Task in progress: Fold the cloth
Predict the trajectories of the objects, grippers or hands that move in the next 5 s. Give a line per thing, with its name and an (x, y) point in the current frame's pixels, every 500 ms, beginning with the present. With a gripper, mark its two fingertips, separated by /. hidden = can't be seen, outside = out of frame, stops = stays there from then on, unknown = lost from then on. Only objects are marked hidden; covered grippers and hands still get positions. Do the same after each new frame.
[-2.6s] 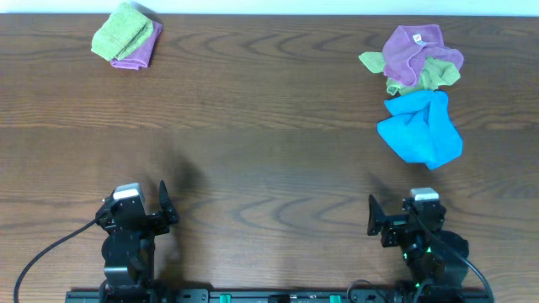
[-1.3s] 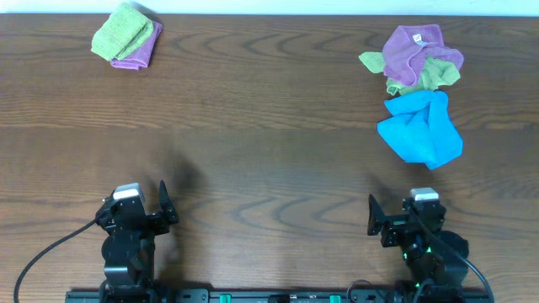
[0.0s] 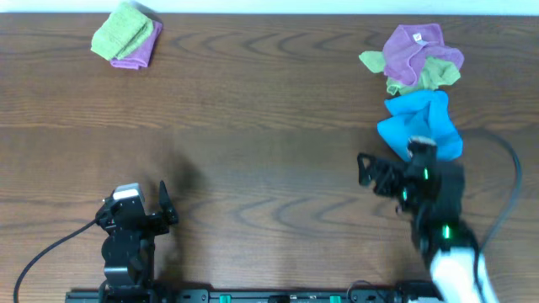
blue cloth: (422, 128) (416, 125) (410, 122) (354, 115) (274, 108) (262, 123) (244, 146) (244, 146) (260, 140) (301, 127) (309, 125)
robot's right gripper: (360, 154)/(393, 162) (395, 125)/(430, 130) (423, 136)/(423, 136) (363, 59)/(363, 59) (324, 131)/(324, 131) (255, 151)/(283, 122) (274, 129)/(275, 129) (269, 122)/(269, 122) (275, 122)/(275, 122) (347, 111)/(347, 111) (352, 110)/(352, 110)

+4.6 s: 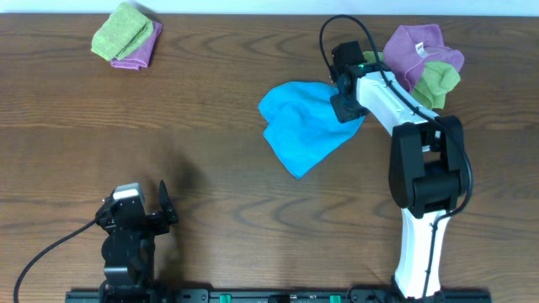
blue cloth: (309, 125) (309, 125) (309, 125) (309, 125) (309, 125) (309, 125) (309, 125) (309, 125) (309, 125) (309, 124) (297, 128)
robot's right gripper: (355, 113)/(355, 113) (356, 89)/(356, 89) (357, 108)/(357, 108) (362, 115)/(362, 115) (330, 153)/(330, 153) (299, 164)/(303, 160) (283, 182)/(295, 163) (281, 186)/(291, 163) (280, 192)/(287, 173) (281, 179)/(284, 173) (268, 152)/(268, 152)

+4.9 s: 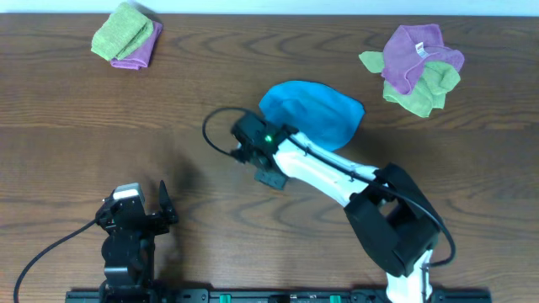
blue cloth: (309, 123) (250, 147) (212, 163) (248, 152) (248, 152) (248, 152) (248, 152) (248, 152) (250, 146) (271, 122) (271, 122)
robot's right gripper: (278, 168)/(278, 168) (221, 113)/(221, 113) (273, 92)/(279, 85) (290, 129)/(291, 128) (243, 180)/(253, 154) (244, 161)/(244, 161) (231, 181)/(234, 167) (233, 172)/(233, 172) (225, 115)/(225, 115) (313, 91)/(349, 77) (286, 116)/(286, 116)

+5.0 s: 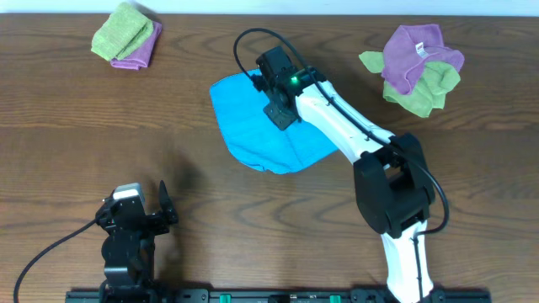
robot's left gripper: (119, 191)/(163, 183) (119, 191)/(163, 183) (154, 189)/(188, 184) (190, 180)/(217, 185) (203, 137)/(240, 145) (240, 156)/(242, 157) (251, 165)/(252, 165) (255, 161)/(256, 161) (260, 166)/(261, 166) (253, 165)/(254, 165) (254, 166)/(254, 166)
robot's right gripper: (286, 113)/(286, 113) (296, 127)/(296, 127) (352, 195)/(374, 176) (339, 222)/(378, 183) (358, 191)/(408, 165) (374, 194)/(427, 175) stops

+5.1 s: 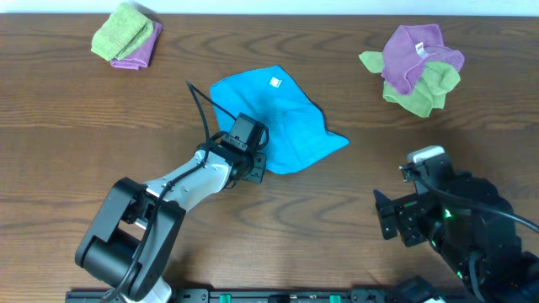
blue cloth: (271, 122) (261, 132) (248, 144) (248, 144) (248, 144) (248, 144) (248, 148) (249, 153) stops
robot's left gripper: (254, 167)/(254, 167) (234, 190)/(234, 190) (203, 190)/(204, 190) (175, 153)/(175, 153) (165, 157)/(165, 157) (164, 157)/(165, 157) (164, 157)/(165, 157) (162, 156)/(163, 156) (195, 183)/(195, 183) (203, 195)/(204, 194) (204, 192)/(204, 191)
robot's right gripper: (376, 193)/(430, 174) (375, 186)/(429, 166) (366, 179)/(418, 157) (371, 139)/(407, 126) (313, 159)/(313, 159) (308, 160)/(308, 160) (309, 180)/(309, 180) (300, 203)/(307, 199) (255, 143)/(275, 131) (246, 123)/(262, 113) (252, 127)/(266, 118)

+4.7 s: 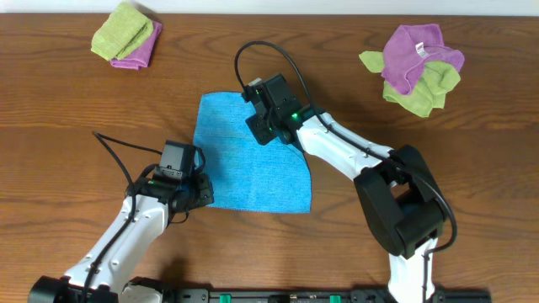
robot's left gripper: (204, 192)/(204, 192) (204, 192)/(204, 191) (204, 192)/(204, 191) (205, 192)/(206, 192) (202, 189)/(203, 189) (202, 188)/(202, 188) (194, 182)/(195, 182) (165, 166)/(175, 162) (175, 197)/(189, 191) (189, 193)/(201, 187) (190, 192)/(200, 186)
robot's right gripper: (251, 126)/(267, 116) (251, 126)/(264, 118) (251, 127)/(262, 120) (257, 124)/(257, 124) (266, 110)/(266, 110) (322, 109)/(334, 105) (316, 124)/(349, 115) (322, 173)/(354, 163) (303, 231)/(321, 230) (296, 235)/(312, 236) (291, 230)/(302, 232)

